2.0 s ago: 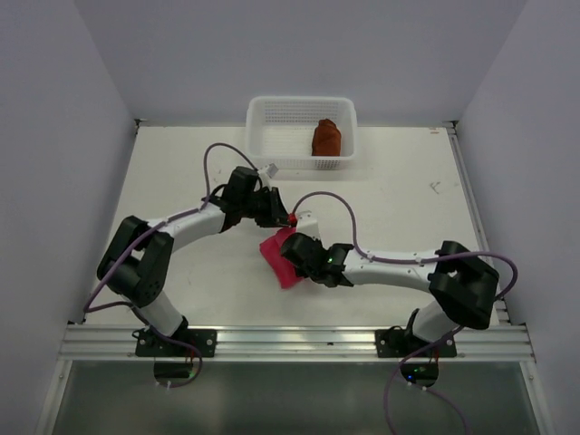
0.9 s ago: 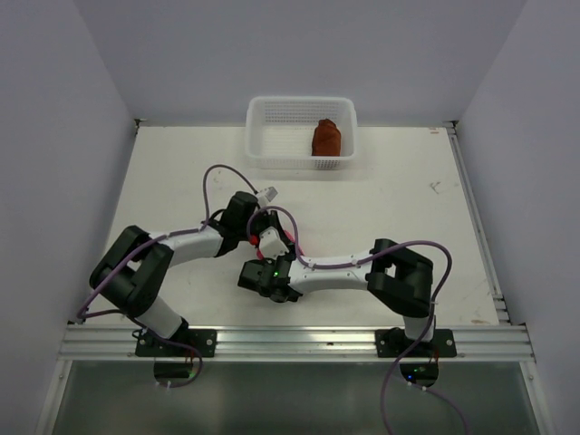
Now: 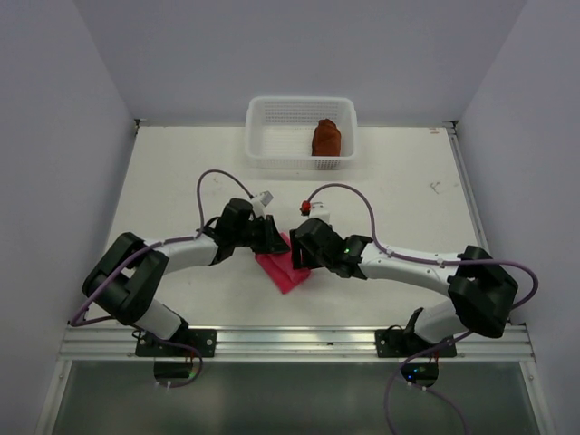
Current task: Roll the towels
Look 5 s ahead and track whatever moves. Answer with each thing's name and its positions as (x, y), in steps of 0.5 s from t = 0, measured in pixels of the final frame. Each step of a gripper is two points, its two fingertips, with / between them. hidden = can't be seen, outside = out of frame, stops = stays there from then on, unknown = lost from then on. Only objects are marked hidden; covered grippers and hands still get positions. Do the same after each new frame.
robot's left gripper: (287, 249)/(289, 249) (284, 252)/(286, 252) (282, 246)/(284, 246) (278, 232)/(281, 231) (286, 234)/(289, 234) (287, 252)/(289, 252) (285, 255)/(287, 255) (285, 256)/(287, 255) (283, 258)/(285, 258) (279, 263)/(281, 263) (278, 262)/(280, 262)
robot's right gripper: (292, 258)/(312, 255) (285, 267)/(304, 264) (286, 267)/(297, 264) (290, 266)/(300, 262) (290, 267)/(300, 263) (290, 270)/(299, 266) (283, 276)/(302, 266) (273, 271)/(301, 259) (281, 268)/(307, 257) (277, 276)/(301, 266) (280, 276)/(295, 270)

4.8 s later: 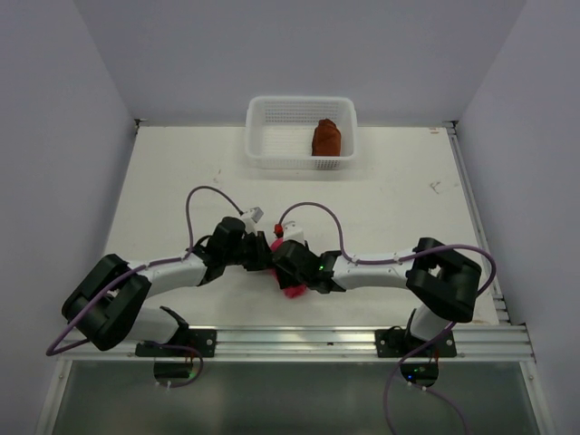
pink towel: (286, 267) (285, 266) (285, 249) (267, 136) (288, 132) (292, 139) (294, 143) stops
robot's left gripper: (279, 264)/(281, 264) (266, 240)/(271, 239) (238, 191)/(244, 190) (227, 199)/(234, 198) (228, 202)/(235, 201) (231, 204)/(238, 203) (233, 206)/(239, 205) (235, 207)/(242, 206) (235, 207)/(243, 206) (225, 201)/(235, 199) (199, 188)/(218, 186)
robot's right gripper: (279, 277)/(295, 270) (280, 275)/(294, 269) (279, 255)/(293, 250) (260, 141)/(274, 140) (281, 137)/(292, 140) (286, 147)/(297, 151) (286, 150)/(304, 156) (286, 151)/(307, 156) (287, 134)/(310, 139) (301, 122)/(330, 123) (340, 192)/(372, 191)

